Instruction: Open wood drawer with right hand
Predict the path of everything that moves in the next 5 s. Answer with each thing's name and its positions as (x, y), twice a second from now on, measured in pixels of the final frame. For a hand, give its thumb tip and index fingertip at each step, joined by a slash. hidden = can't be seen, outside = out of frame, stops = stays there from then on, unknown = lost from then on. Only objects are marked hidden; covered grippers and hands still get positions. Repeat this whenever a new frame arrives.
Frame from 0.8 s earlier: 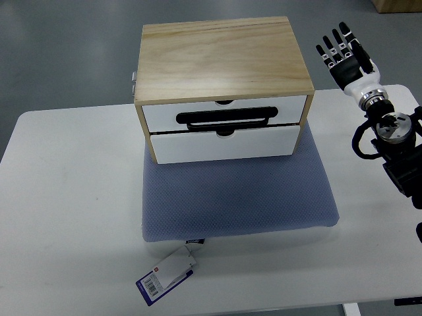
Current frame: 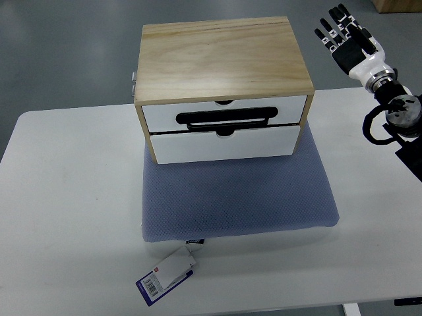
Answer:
white-front wooden drawer with black handle: (225, 114) (225, 114) (225, 114) (225, 114) (225, 114) (225, 114) (225, 114) (226, 116) (226, 120) (227, 125) (227, 126)
black and white robot hand: (350, 27)/(341, 5) (314, 25)/(289, 2) (275, 39)/(235, 11) (236, 112)/(182, 68) (240, 148)/(186, 112) (241, 156)/(194, 121) (243, 157)/(204, 120) (247, 162)/(210, 127) (252, 169)/(213, 136) (258, 176)/(216, 146) (257, 174)/(215, 140)

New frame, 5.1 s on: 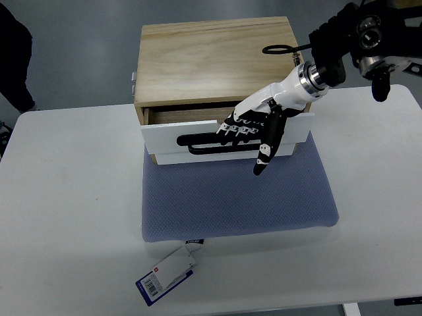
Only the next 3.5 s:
white-front wooden drawer with black handle: (227, 126) (228, 128) (230, 134) stops
black and white robot hand: (256, 173)/(214, 139) (257, 178)/(216, 145) (262, 186)/(221, 155) (267, 184)/(225, 152) (273, 183)/(229, 151) (278, 149)/(236, 118) (286, 36)/(265, 7) outside

